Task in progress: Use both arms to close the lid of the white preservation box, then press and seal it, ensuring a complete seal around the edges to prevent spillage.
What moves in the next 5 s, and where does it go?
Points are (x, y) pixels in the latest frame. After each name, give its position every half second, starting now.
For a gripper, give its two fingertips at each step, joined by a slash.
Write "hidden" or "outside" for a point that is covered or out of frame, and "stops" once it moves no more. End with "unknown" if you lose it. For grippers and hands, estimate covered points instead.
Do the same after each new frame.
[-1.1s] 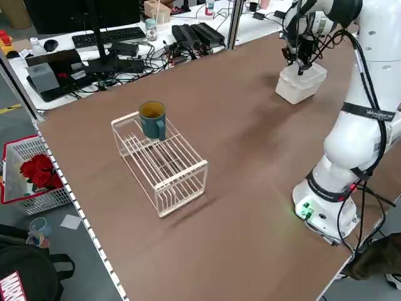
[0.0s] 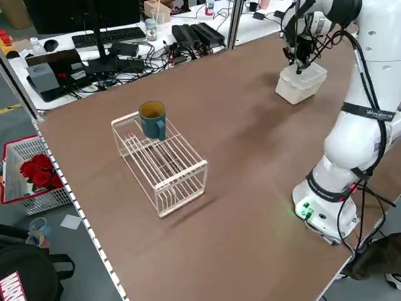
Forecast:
black robot gripper: (297, 73)/(300, 73) (295, 72)/(298, 72) (293, 71)/(296, 71) (288, 69)/(291, 69) (282, 60)/(285, 60) (277, 46)/(280, 46) (273, 38)/(276, 38) outside outside outside outside

